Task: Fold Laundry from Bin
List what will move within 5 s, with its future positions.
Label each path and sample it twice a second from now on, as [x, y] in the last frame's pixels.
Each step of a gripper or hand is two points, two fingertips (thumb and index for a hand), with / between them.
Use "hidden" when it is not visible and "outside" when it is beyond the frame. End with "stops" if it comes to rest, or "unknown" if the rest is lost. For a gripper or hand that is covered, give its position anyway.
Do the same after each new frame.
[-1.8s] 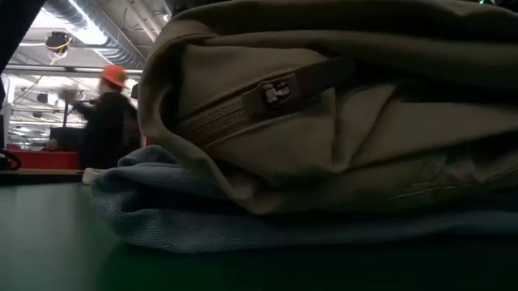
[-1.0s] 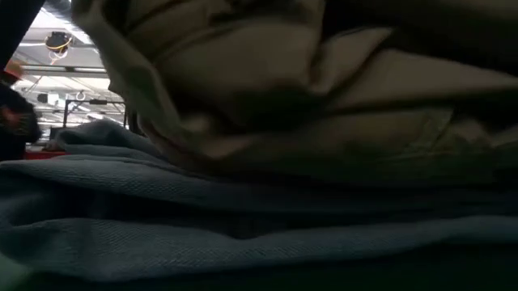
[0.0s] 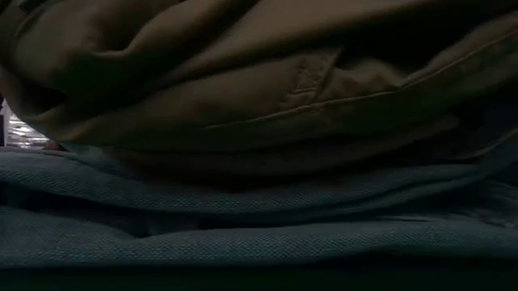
folded khaki pants: [263, 61] [267, 72] [259, 81] [256, 87] [261, 90] [263, 92] [264, 94] [256, 94] [254, 92] [255, 90] [246, 83]
folded blue jeans: [251, 209] [252, 210] [251, 217] [252, 220] [255, 220] [257, 220] [259, 221] [254, 225] [253, 226] [254, 225] [249, 221]
robot's left gripper: [151, 162]/[151, 163] [148, 162]/[148, 162] [114, 146]/[116, 148] [123, 149]/[125, 152] [127, 152]/[131, 154] [129, 153]/[132, 155] [130, 154]/[133, 157] stops
robot's right gripper: [368, 107]/[368, 112] [388, 135]/[388, 144] [390, 135]/[390, 146] [421, 163]/[415, 185] [469, 200]/[462, 213] [478, 186]/[470, 185] [477, 217]/[473, 213] [449, 192]/[446, 201] [436, 171]/[433, 192] [414, 214]/[422, 228] [385, 184]/[394, 207]

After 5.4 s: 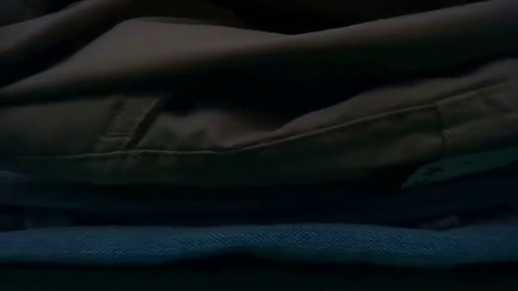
folded khaki pants: [244, 83] [245, 77] [246, 70] [245, 69] [244, 86] [243, 102] [243, 106] [242, 106] [242, 107] [241, 112] [245, 115]
folded blue jeans: [248, 221] [249, 216] [250, 210] [249, 208] [248, 215] [249, 220] [249, 221] [249, 221] [249, 222] [250, 225] [253, 227]
robot's left gripper: [132, 157]/[135, 159] [144, 151]/[144, 151] [160, 131]/[160, 131] [130, 121]/[130, 121] [139, 113]/[143, 115] [68, 83]/[71, 84] outside outside outside outside outside/[16, 182]
robot's right gripper: [376, 179]/[378, 188] [341, 135]/[341, 137] [320, 107]/[321, 108] [331, 128]/[332, 129] [335, 132]/[335, 134] [337, 135]/[337, 137] [338, 136]/[338, 137] [339, 136]/[339, 138] [341, 138]/[342, 140] [348, 147]/[348, 149] [348, 147]/[348, 149]

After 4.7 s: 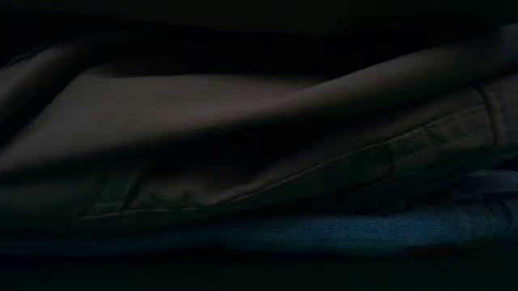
folded khaki pants: [241, 113] [247, 116] [257, 117] [259, 80] [266, 51] [278, 29] [284, 12] [287, 10] [287, 12] [282, 14] [276, 19]
folded blue jeans: [251, 226] [255, 228] [263, 232] [263, 212] [248, 170] [222, 115] [217, 78] [230, 66] [238, 65] [246, 57] [253, 55]
robot's left gripper: outside outside/[26, 206] [58, 207]/[61, 206] [90, 143]/[90, 143] [141, 103]/[141, 103] [198, 47]/[198, 47] [214, 29]/[214, 29] [236, 31]/[236, 31] [252, 41]/[252, 41] [251, 31]/[251, 31] [252, 32]/[252, 32]
robot's right gripper: [348, 147]/[348, 149] [348, 148]/[349, 149] [348, 145]/[349, 147] [333, 116]/[333, 118] [305, 63]/[305, 65] [268, 55]/[269, 57] [265, 43]/[266, 45] [268, 41]/[269, 43] [264, 36]/[265, 37] [267, 24]/[268, 25] [274, 25]/[275, 26]

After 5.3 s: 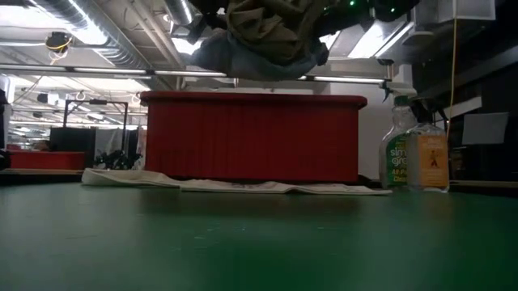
folded khaki pants: [271, 24] [265, 40] [251, 74] hidden hidden hidden hidden hidden hidden hidden hidden
folded blue jeans: [257, 57] [265, 73] hidden hidden hidden hidden hidden hidden hidden hidden hidden
human hand: outside outside outside outside outside outside outside outside [392, 44]/[421, 69] outside [333, 12]/[364, 16]
robot's left gripper: [249, 36]/[249, 36] [245, 53]/[245, 53] [232, 89]/[232, 89] [225, 125]/[225, 125] [215, 126]/[217, 125] [212, 127]/[220, 125] [213, 127]/[220, 125] [233, 117]/[239, 113] stops
robot's right gripper: [275, 31]/[275, 32] [274, 48]/[275, 48] [267, 87]/[268, 87] [277, 123]/[278, 124] [282, 130]/[282, 130] [286, 129]/[294, 132] [300, 117]/[308, 114] [280, 88]/[287, 89] [271, 129]/[278, 129] [273, 153]/[280, 153] [268, 114]/[274, 115]

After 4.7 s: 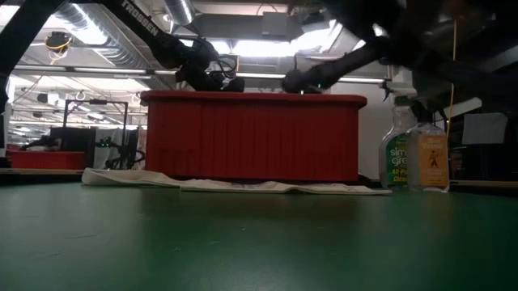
human hand: outside [333, 12]/[364, 16] [252, 67]/[299, 104] [271, 12]/[301, 34] outside outside outside outside outside outside outside
robot's left gripper: [233, 116]/[238, 113] [233, 116]/[238, 113] [233, 116]/[239, 114] [232, 120]/[237, 117] [234, 123]/[240, 120] [246, 115]/[251, 111] [229, 59]/[233, 54] outside outside outside outside
robot's right gripper: [274, 143]/[281, 143] [258, 113]/[265, 115] [243, 141]/[250, 142] [247, 119]/[254, 121] [265, 120]/[272, 121] [278, 149]/[285, 149] [291, 79]/[298, 80] outside outside outside [446, 37]/[445, 38]

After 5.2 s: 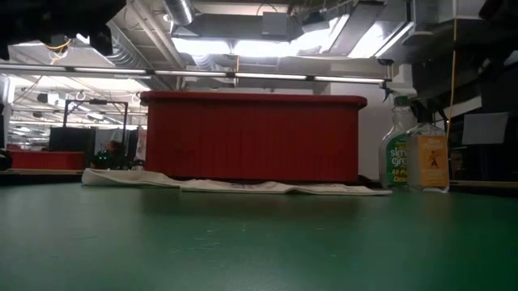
robot's left gripper: [128, 1]/outside [127, 16]/[126, 15] [128, 17]/[127, 16] [129, 18]/[128, 17] [134, 22]/[133, 21] [134, 22]/[133, 21] [138, 61]/[137, 61] [138, 61]/[137, 61] [134, 41]/[134, 40] stops
robot's right gripper: [453, 43]/[452, 45] [439, 45]/[438, 47] [415, 68]/[414, 70] stops

